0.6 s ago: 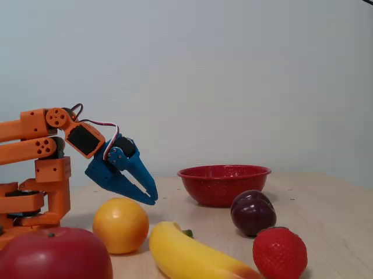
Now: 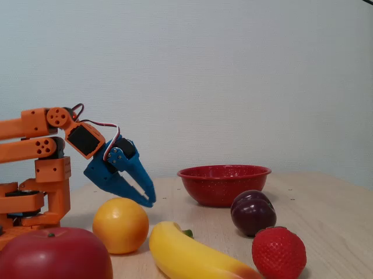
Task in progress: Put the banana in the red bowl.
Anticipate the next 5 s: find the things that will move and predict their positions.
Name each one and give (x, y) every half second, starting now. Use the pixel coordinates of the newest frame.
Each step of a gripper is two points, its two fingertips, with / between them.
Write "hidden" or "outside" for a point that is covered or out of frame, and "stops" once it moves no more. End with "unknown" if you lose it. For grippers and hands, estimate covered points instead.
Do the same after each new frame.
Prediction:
yellow banana: (196, 257) (196, 257) (196, 257) (196, 257) (196, 257) (196, 257) (196, 257) (194, 256) (196, 221) (210, 124) (221, 113)
orange fruit: (121, 226) (121, 226) (121, 226) (121, 226) (121, 226) (121, 226) (117, 226) (109, 226) (107, 226) stops
blue robot gripper: (152, 206)/(154, 201) (149, 203)/(171, 197) (146, 200)/(188, 192) (143, 203)/(202, 193) (137, 232)/(203, 215) (132, 261)/(204, 238) (134, 276)/(204, 251) (147, 269)/(200, 250) (152, 228)/(201, 216) (176, 152)/(215, 144) (194, 136)/(219, 127)

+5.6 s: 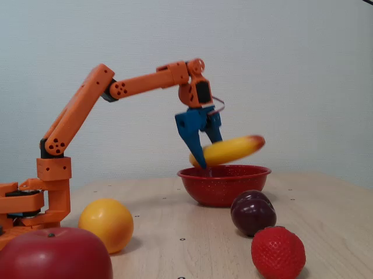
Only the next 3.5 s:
yellow banana: (227, 151) (228, 169) (233, 169) (236, 168) (237, 168) (234, 168) (237, 167) (237, 167)
blue robot gripper: (205, 168)/(223, 157) (208, 173)/(231, 159) (216, 159)/(228, 153) (182, 126)/(190, 120) (146, 106)/(151, 101) (115, 141)/(118, 135) (144, 175)/(147, 169) (155, 203)/(157, 198)

